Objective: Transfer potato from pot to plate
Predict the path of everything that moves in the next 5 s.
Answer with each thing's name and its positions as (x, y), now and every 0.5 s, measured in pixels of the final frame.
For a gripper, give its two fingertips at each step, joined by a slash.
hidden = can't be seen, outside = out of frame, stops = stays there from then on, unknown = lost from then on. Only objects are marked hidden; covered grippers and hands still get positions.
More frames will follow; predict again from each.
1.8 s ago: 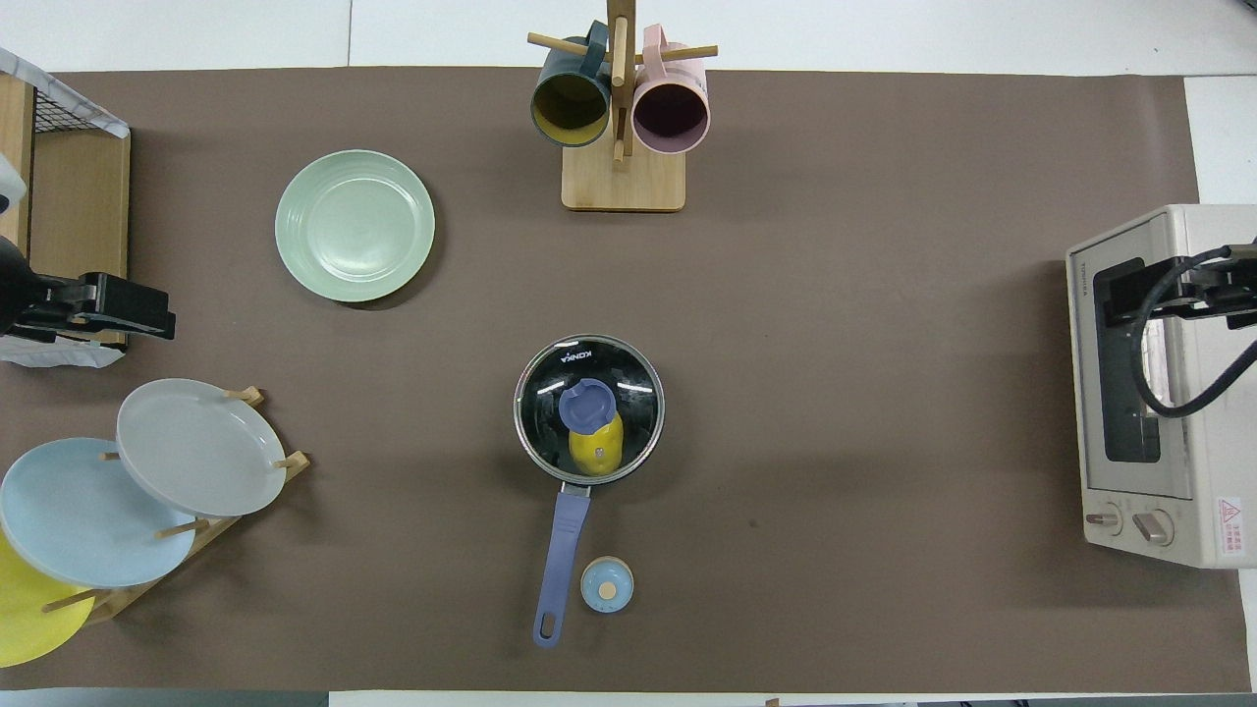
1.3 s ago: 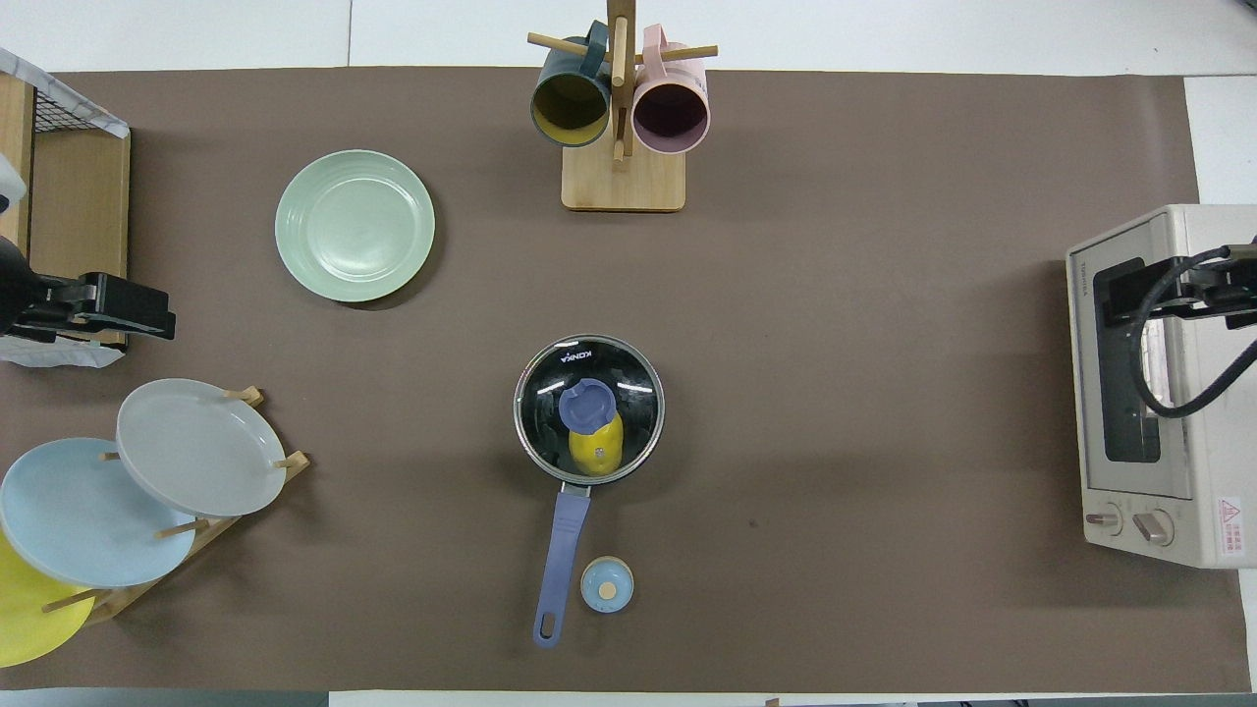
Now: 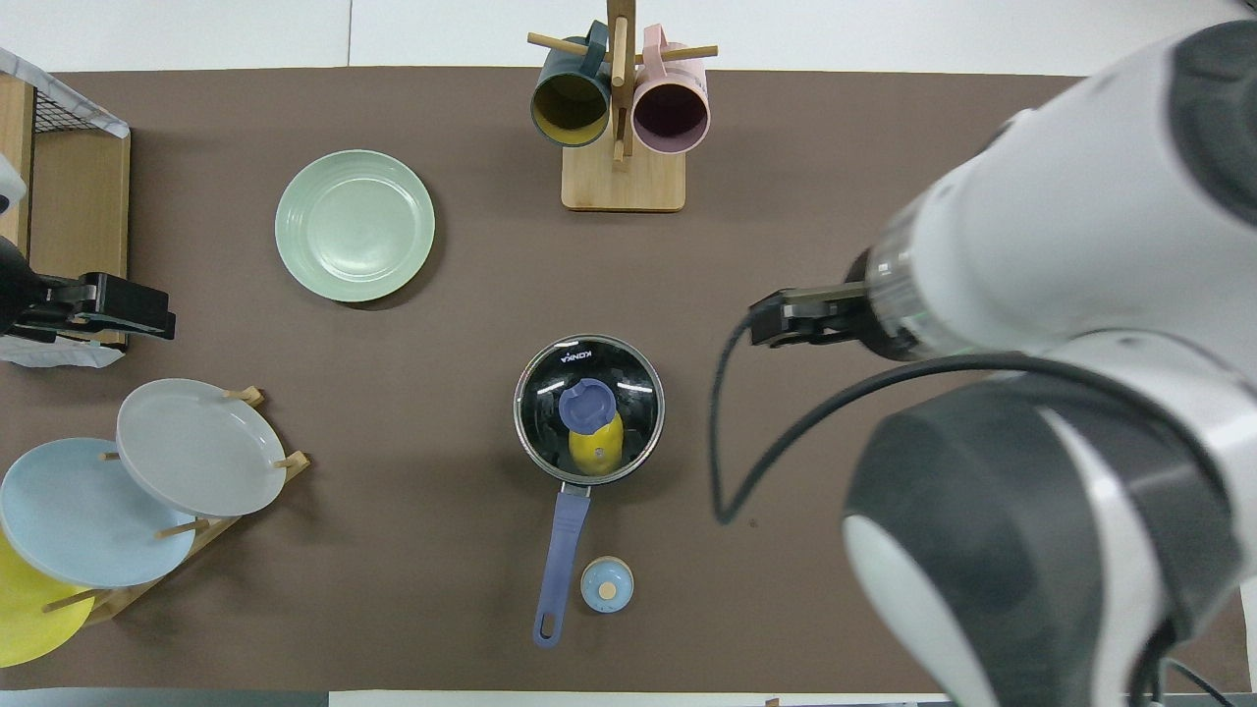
glass lid with blue knob: (589, 409) (589, 409) (589, 409) (589, 409) (590, 406) (687, 350) (838, 310) (939, 319) (943, 338) (955, 344) (955, 344)
robot's left gripper: (161, 324)/(47, 328) (161, 324)/(47, 328) (161, 324)/(47, 328) (161, 324)/(47, 328) (161, 324)/(47, 328) (161, 324)/(47, 328) (161, 324)/(47, 328) (167, 324)/(54, 327) (331, 311)/(222, 310) (540, 388)/(451, 378) (600, 415)/(522, 405)
robot's right gripper: (798, 342)/(692, 347) (602, 389)/(512, 393) (621, 407)/(542, 415) (620, 409)/(553, 416) (614, 407)/(560, 413) (687, 351)/(628, 361) (940, 278)/(888, 298) (976, 311)/(930, 331) (1000, 327)/(948, 348) (1080, 279)/(998, 307) (1198, 292)/(1093, 315)

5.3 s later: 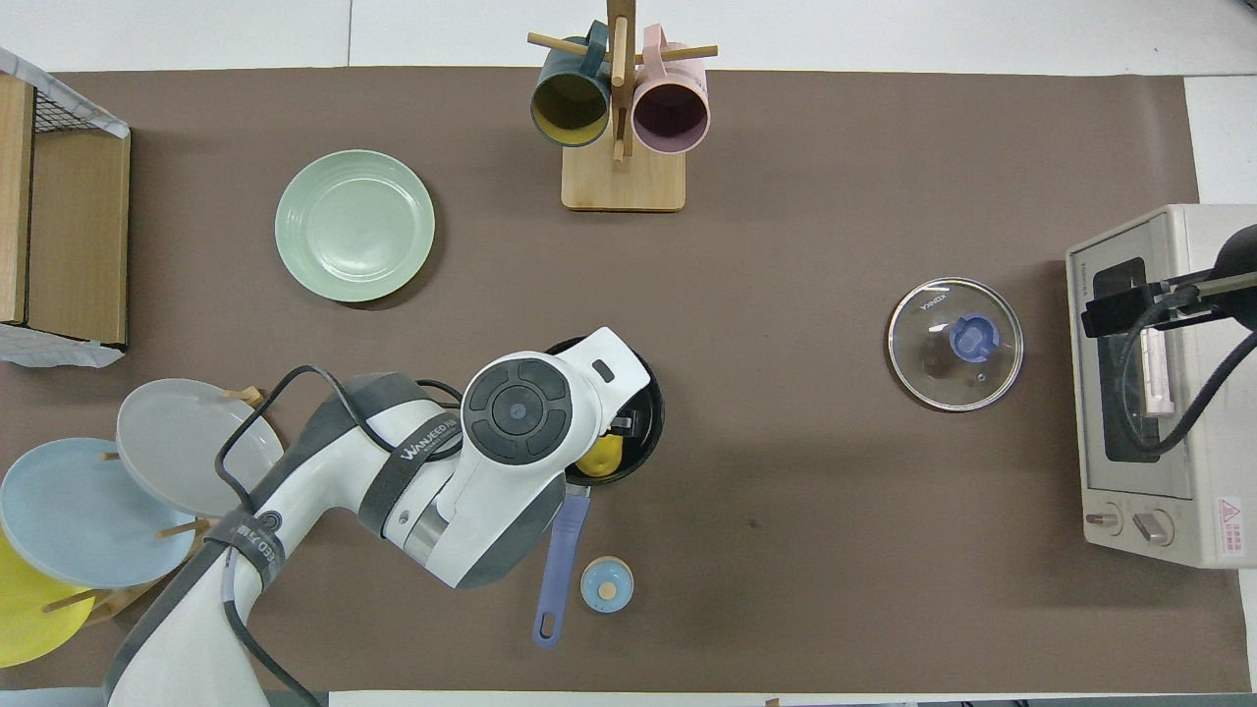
yellow potato: (595, 438) (595, 438) (595, 438) (593, 436) (587, 413) (569, 380) (479, 306) (350, 224) (361, 234) stops
robot's left gripper: (610, 418)/(536, 411) (627, 422)/(555, 420) (625, 424)/(556, 422) (612, 421)/(568, 420) (617, 414)/(572, 414) (576, 337)/(525, 344) (423, 216)/(372, 224) (361, 196)/(317, 198) (374, 216)/(331, 216) (369, 194)/(298, 193) (255, 199)/(164, 201)

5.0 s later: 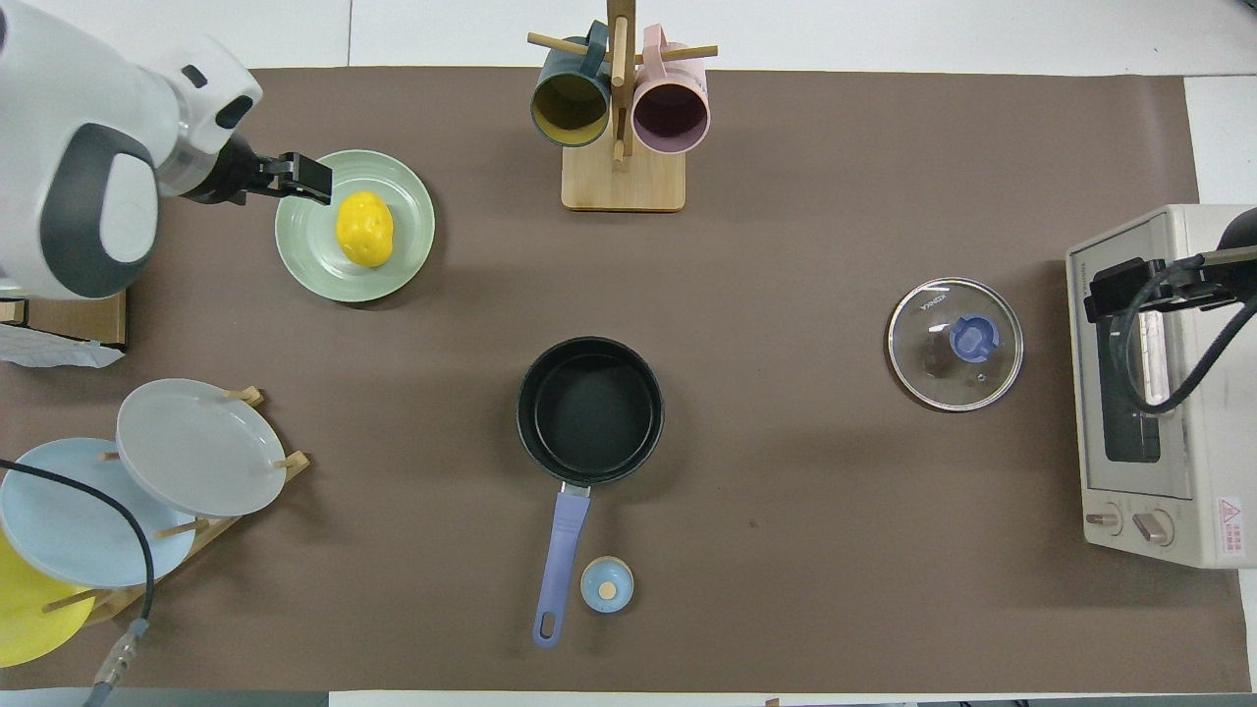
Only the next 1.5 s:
robot's left gripper: (252, 200)/(161, 202) (132, 318)/(16, 321) (172, 362)/(63, 364) (160, 343)/(47, 344)

